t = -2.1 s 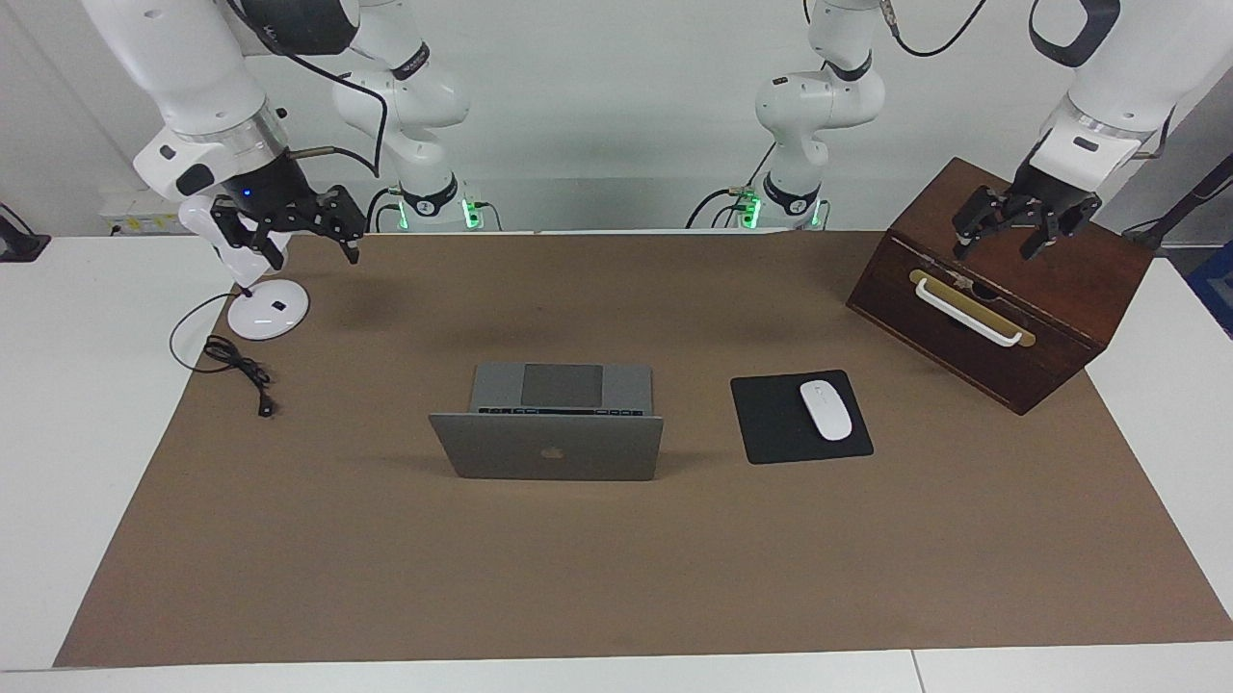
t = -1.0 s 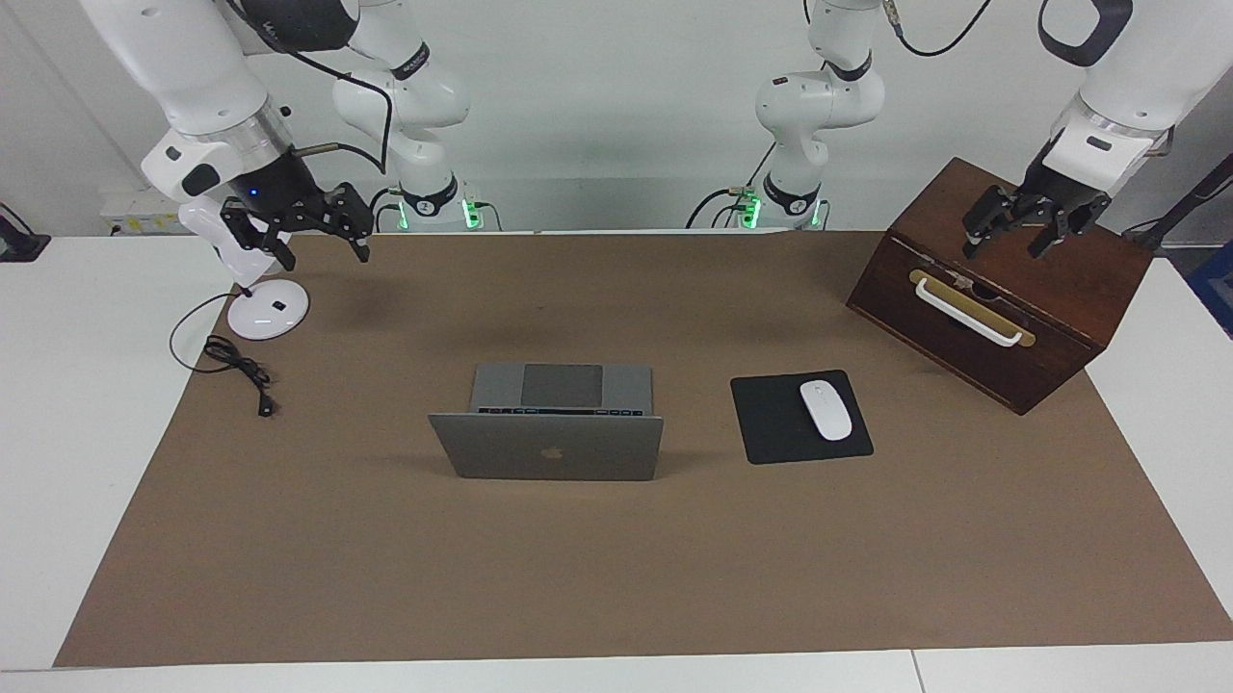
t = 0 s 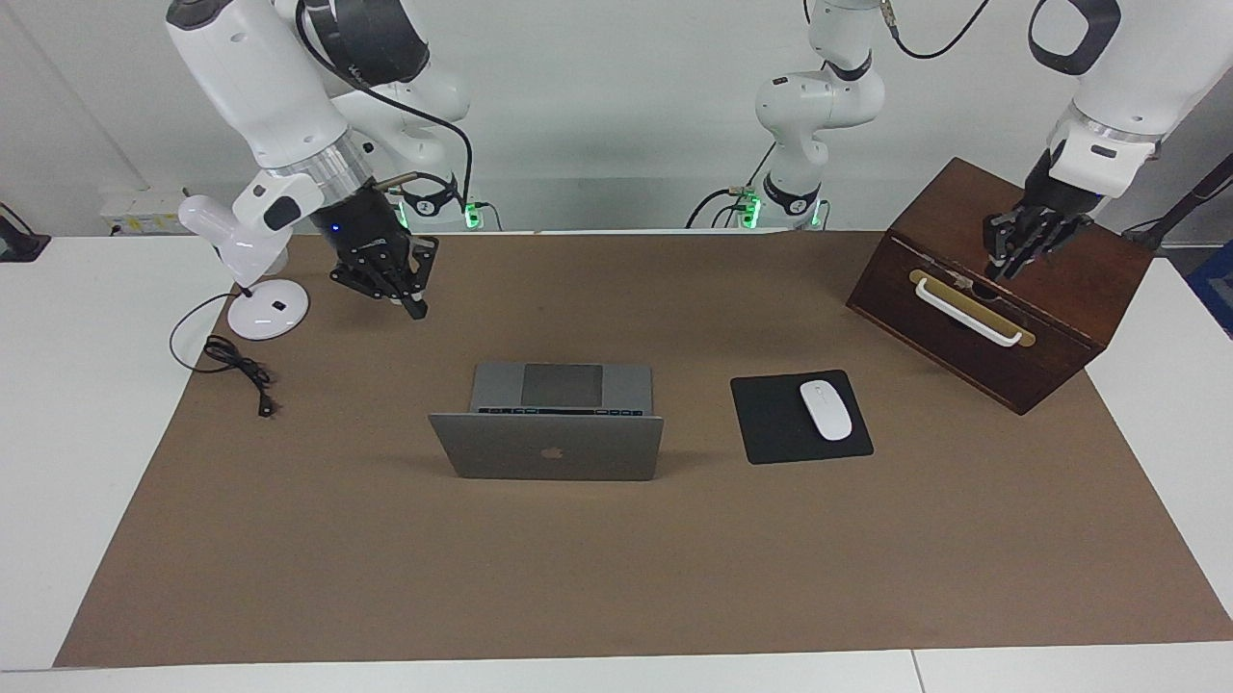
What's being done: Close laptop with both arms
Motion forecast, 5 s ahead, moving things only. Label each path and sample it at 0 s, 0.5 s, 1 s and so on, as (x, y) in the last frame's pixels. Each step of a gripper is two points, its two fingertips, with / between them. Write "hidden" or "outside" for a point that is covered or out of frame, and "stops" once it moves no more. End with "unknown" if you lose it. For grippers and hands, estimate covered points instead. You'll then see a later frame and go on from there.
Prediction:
robot's left gripper: (992, 274)/(1011, 272) (974, 271)/(975, 271) (931, 291)/(931, 291) (827, 308)/(827, 308) (754, 304)/(754, 304) (687, 323)/(687, 324) (654, 340)/(655, 340) (633, 353)/(634, 353) (627, 363)/(627, 364) stops
robot's right gripper: (418, 315)/(422, 314) (424, 363)/(425, 363) (449, 423)/(450, 423) (461, 456)/(462, 456) (475, 478)/(476, 478) (477, 480)/(478, 480) (485, 481)/(486, 481) (505, 475)/(506, 475) (527, 468)/(528, 468) stops

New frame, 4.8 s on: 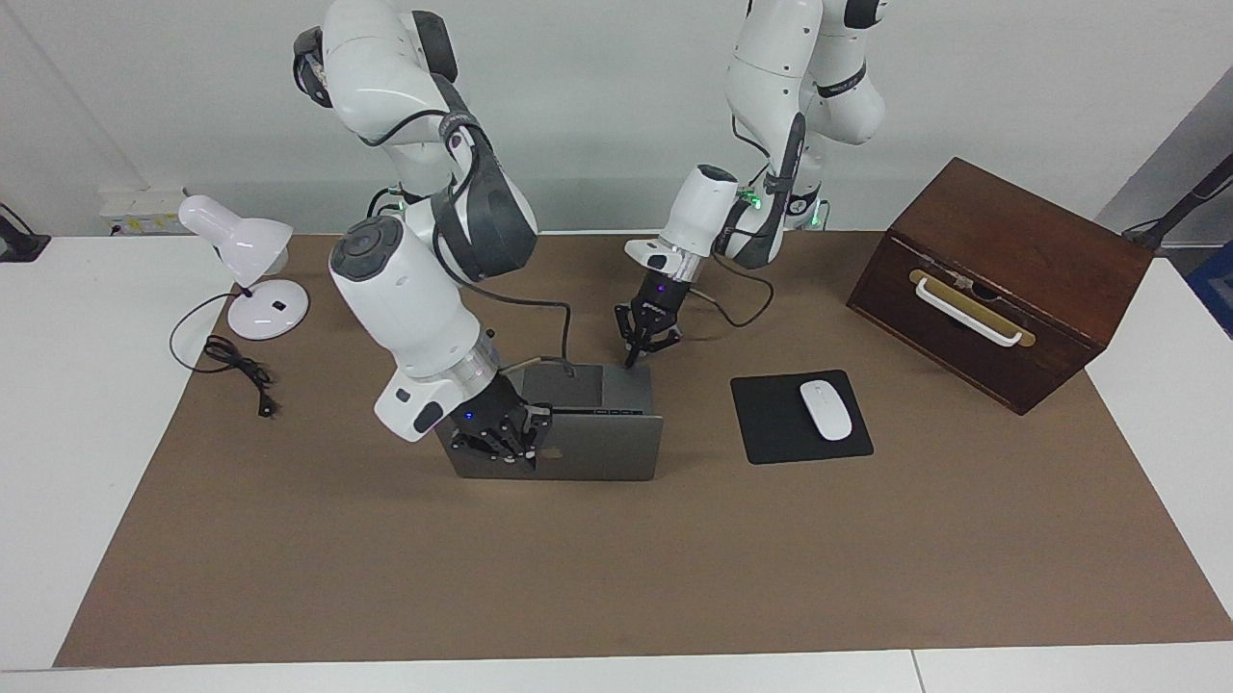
robot's right gripper: (529, 467)/(530, 467) (532, 465)/(533, 465) (547, 440)/(547, 440) (545, 423)/(546, 423) (542, 411)/(543, 411) (546, 404)/(546, 404) (543, 398)/(543, 398) (547, 397)/(547, 397) (549, 399)/(549, 399) stops

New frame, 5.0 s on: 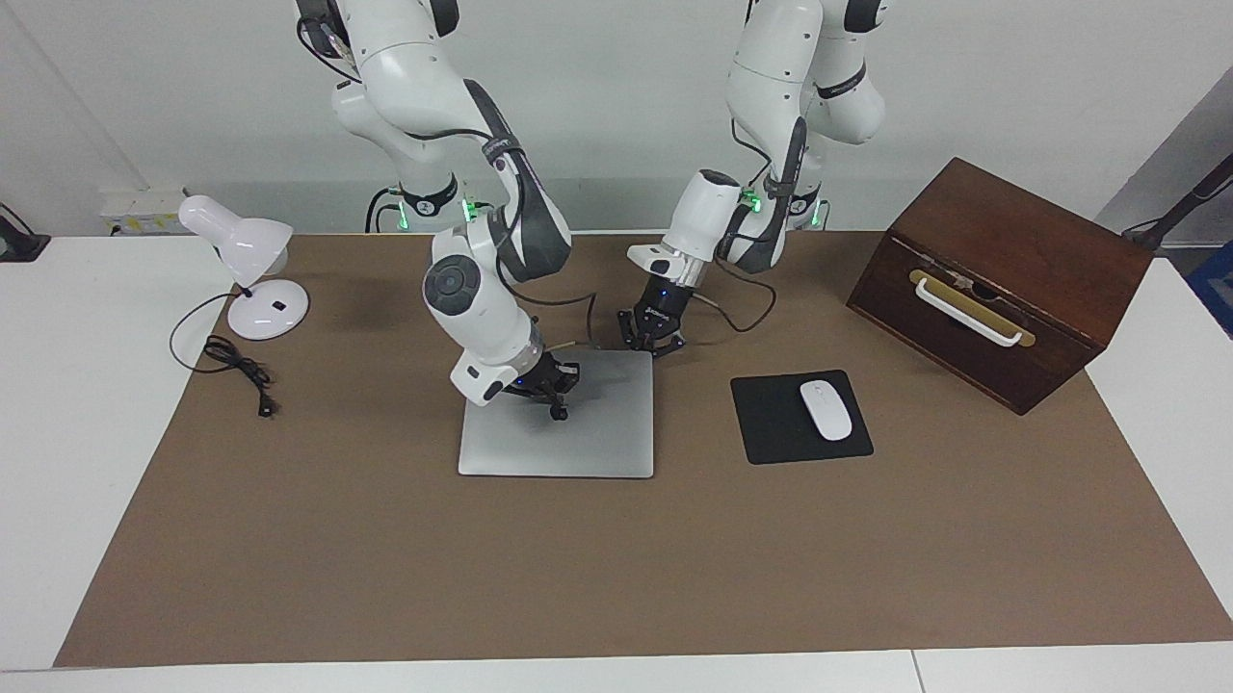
robot's left gripper: (632, 373)/(632, 373) (632, 373)/(632, 373) (632, 373)/(632, 373) (632, 373)/(632, 373) (632, 373)/(632, 373) (641, 378)/(641, 378) (656, 365)/(657, 365) (683, 331)/(683, 332) (750, 287)/(750, 287) (800, 250)/(836, 257) (873, 232)/(931, 236)
robot's right gripper: (558, 400)/(559, 400) (562, 400)/(562, 400) (562, 400)/(563, 400) (564, 396)/(564, 396) (555, 384)/(560, 384) (517, 372)/(559, 365) (487, 356)/(546, 348) (457, 328)/(519, 321) (383, 297)/(448, 293) (352, 291)/(420, 286) (326, 281)/(397, 278)

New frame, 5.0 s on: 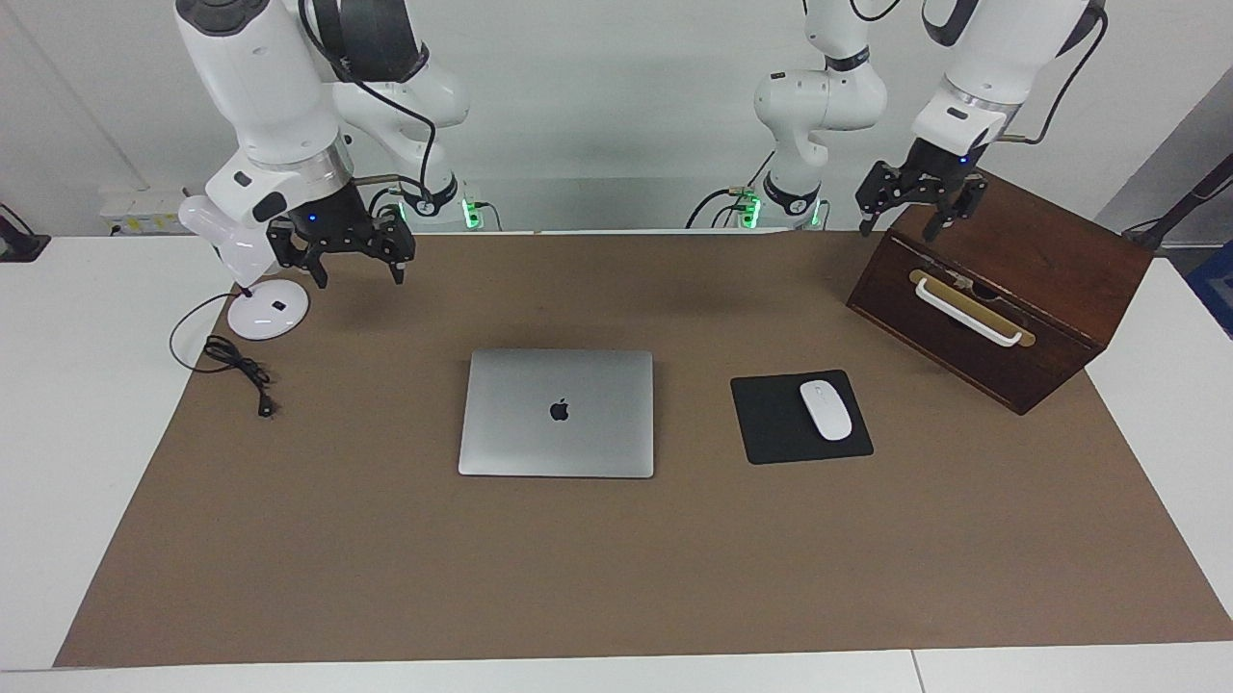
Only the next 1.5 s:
robot's left gripper: (868, 232)/(926, 236) (940, 227)/(998, 223) (935, 237)/(993, 233) (935, 238)/(992, 234)

